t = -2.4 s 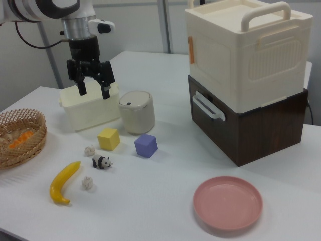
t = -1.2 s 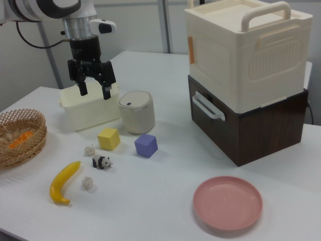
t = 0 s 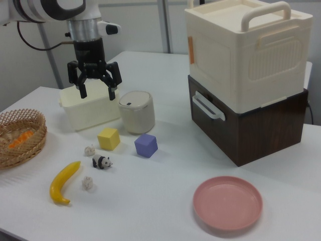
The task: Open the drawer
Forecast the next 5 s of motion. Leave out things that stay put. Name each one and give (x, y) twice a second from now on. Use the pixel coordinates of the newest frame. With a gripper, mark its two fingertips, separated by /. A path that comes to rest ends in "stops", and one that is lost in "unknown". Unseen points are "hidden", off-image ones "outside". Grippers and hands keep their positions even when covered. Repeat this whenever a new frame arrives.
gripper: (112, 99)/(86, 98) (125, 97)/(98, 97) (150, 96)/(124, 100) (171, 96)/(147, 105) (187, 96)/(166, 109) (199, 97)/(182, 114) (202, 101)/(187, 119) (203, 104)/(190, 121) (207, 107)/(198, 120) (208, 109)/(204, 115) (208, 105)/(204, 112)

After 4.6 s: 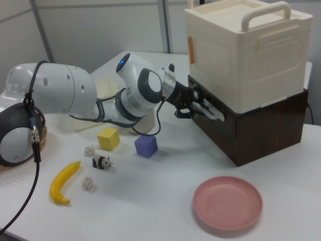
dark wooden drawer with white handle: (227, 102) (227, 102) (227, 102) (227, 102) (215, 107) (205, 112) stops
gripper: (208, 108)/(204, 114) (208, 104)/(203, 111) (207, 104)/(203, 111) (205, 107)/(203, 111) (193, 111)/(191, 115) (181, 116)/(178, 119) (176, 112)/(168, 121) (152, 105)/(132, 118) (118, 97)/(94, 101) (98, 94)/(76, 91) (101, 99)/(79, 95)

